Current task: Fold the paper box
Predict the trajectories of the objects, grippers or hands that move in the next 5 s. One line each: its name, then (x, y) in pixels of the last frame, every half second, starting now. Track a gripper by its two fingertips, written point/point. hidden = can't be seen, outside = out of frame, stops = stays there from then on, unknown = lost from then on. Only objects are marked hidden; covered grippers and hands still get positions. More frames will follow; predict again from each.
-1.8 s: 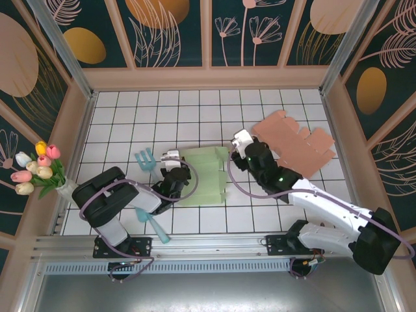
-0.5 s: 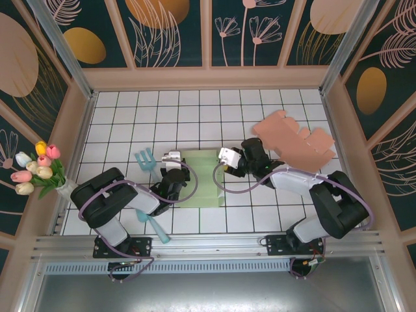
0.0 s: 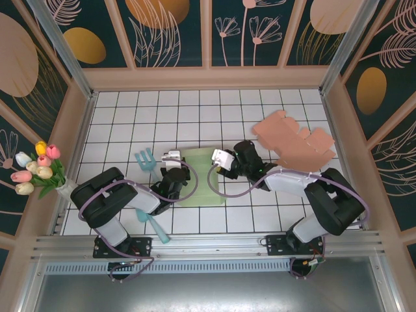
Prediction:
light green paper box: (198, 177) (199, 173) (200, 173) (201, 172) (201, 171) (200, 173) (202, 173) (205, 172) (200, 169) (189, 165) (191, 166)
robot's left gripper: (179, 157)/(181, 157) (178, 156)/(180, 156) (178, 156)/(180, 156) (177, 156)/(178, 156) (176, 158)/(178, 157) (177, 157)/(178, 157) (182, 155)/(183, 155) (186, 152)/(187, 152) (195, 135)/(196, 135) (203, 138)/(204, 140) (212, 156)/(211, 157)
robot's right gripper: (218, 166)/(222, 156) (216, 158)/(221, 150) (212, 155)/(216, 149) (214, 147)/(217, 146) (213, 148)/(220, 144) (217, 153)/(230, 147) (221, 143)/(235, 141) (227, 146)/(239, 145) (252, 136)/(266, 137) (272, 144)/(286, 145) (272, 146)/(286, 148)

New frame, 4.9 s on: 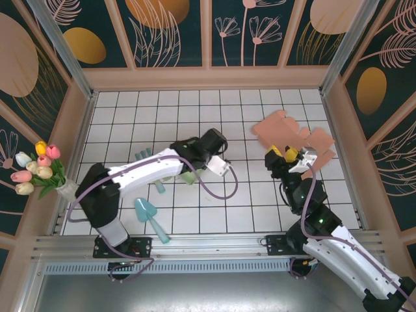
light green paper box: (188, 164) (199, 171) (203, 173) (204, 173) (204, 173) (205, 172) (206, 171) (210, 170) (212, 169) (212, 167) (213, 165)
robot's left gripper: (210, 149)/(209, 151) (221, 165)/(215, 169) (235, 148)/(233, 152) (206, 140)/(212, 146) (171, 169)/(181, 171) (180, 178)/(188, 179) (182, 175)/(190, 176) (188, 168)/(190, 168) (189, 165)/(190, 165) (191, 161)/(192, 161) (191, 157)/(191, 157)
robot's right gripper: (272, 146)/(286, 147) (273, 147)/(287, 148) (274, 146)/(289, 149) (271, 147)/(286, 149) (265, 149)/(281, 150) (263, 150)/(280, 151) (262, 150)/(278, 151) (261, 150)/(277, 151) (255, 152)/(271, 152) (245, 151)/(260, 150) (237, 154)/(249, 153)

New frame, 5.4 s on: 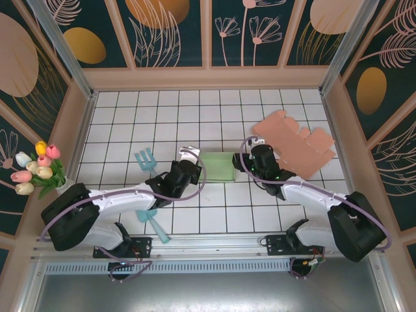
light green paper box: (216, 167) (217, 168) (219, 166) (223, 162) (228, 167) (229, 170) (224, 173) (221, 174) (221, 175) stops
robot's left gripper: (194, 159)/(194, 159) (198, 157)/(199, 157) (202, 160)/(202, 160) (203, 165)/(204, 165) (205, 172)/(206, 172) (207, 174)/(207, 174) (200, 172)/(204, 173) (185, 166)/(194, 168) (195, 159)/(206, 161) (198, 167)/(207, 169) (198, 168)/(206, 169)
robot's right gripper: (236, 155)/(246, 155) (238, 158)/(248, 158) (240, 161)/(249, 161) (241, 162)/(251, 162) (249, 163)/(260, 164) (248, 164)/(262, 166) (246, 166)/(259, 167) (245, 167)/(259, 168) (243, 169)/(257, 169) (237, 170)/(252, 171) (235, 177)/(249, 178)

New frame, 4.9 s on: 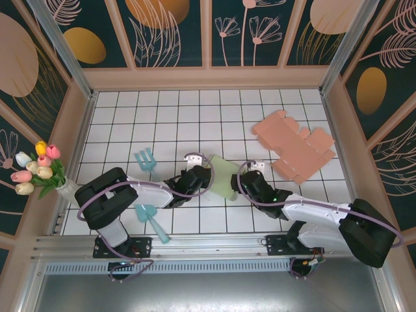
robot's left gripper: (198, 168)/(207, 169) (191, 168)/(212, 169) (196, 166)/(218, 163) (195, 173)/(217, 169) (198, 175)/(219, 170) (198, 178)/(218, 172) (198, 180)/(217, 173) (198, 181)/(216, 174) (193, 177)/(212, 167) (196, 176)/(215, 165) (197, 180)/(215, 168)

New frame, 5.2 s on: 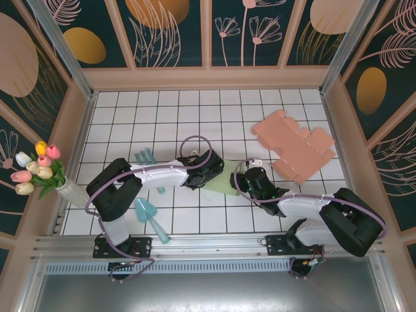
robot's right gripper: (234, 175)/(246, 174) (235, 174)/(247, 174) (236, 175)/(248, 175) (239, 183)/(250, 183) (237, 187)/(247, 187) (234, 189)/(243, 189) (233, 189)/(240, 189) (235, 188)/(241, 188) (235, 189)/(241, 188) (237, 190)/(242, 189) (238, 187)/(244, 187)

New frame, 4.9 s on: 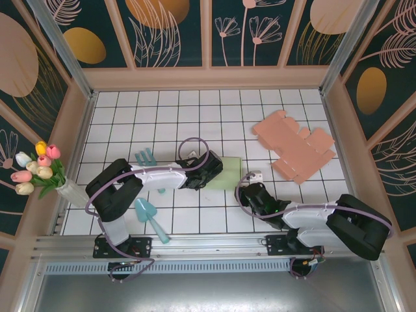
robot's left gripper: (200, 180)/(215, 168) (204, 178)/(217, 167) (205, 178)/(218, 167) (205, 184)/(221, 174) (198, 152)/(217, 148) (210, 152)/(227, 152) (220, 154)/(235, 154) (220, 154)/(235, 153) (207, 156)/(223, 155) (203, 170)/(218, 168) (208, 173)/(223, 171)
robot's right gripper: (238, 187)/(244, 187) (238, 183)/(244, 182) (240, 177)/(246, 177) (240, 167)/(246, 168) (247, 162)/(247, 162) (248, 167)/(248, 167) (242, 166)/(242, 166) (244, 164)/(244, 164) (249, 169)/(249, 169) (239, 190)/(239, 190) (230, 190)/(230, 190)

